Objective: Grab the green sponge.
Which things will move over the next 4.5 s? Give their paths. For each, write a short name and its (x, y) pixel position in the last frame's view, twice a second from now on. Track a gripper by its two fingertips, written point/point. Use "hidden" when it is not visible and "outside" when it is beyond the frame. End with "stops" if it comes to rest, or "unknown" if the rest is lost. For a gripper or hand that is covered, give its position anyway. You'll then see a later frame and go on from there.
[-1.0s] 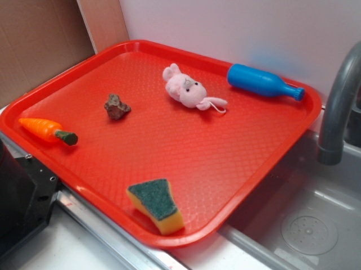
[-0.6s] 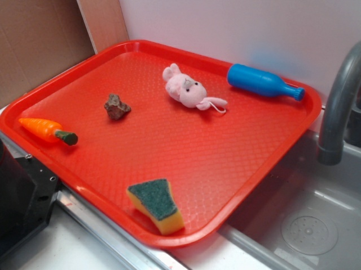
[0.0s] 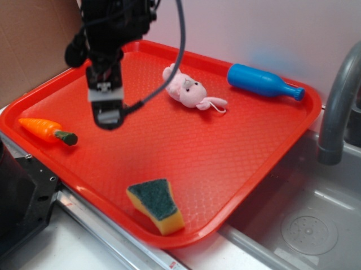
green and yellow sponge: (156, 206) (156, 206) (156, 206) (156, 206) (156, 206) (160, 206) (179, 204) (170, 177) (92, 83) (50, 38)
robot's right gripper: (119, 80)/(122, 117) (121, 104)/(88, 150) (170, 138)/(124, 170) (170, 137)/(124, 169) (183, 162)/(133, 192) (189, 185)/(136, 213) (213, 200)/(162, 225) (197, 194)/(163, 212) (111, 98)/(90, 117) (48, 50)/(46, 65)

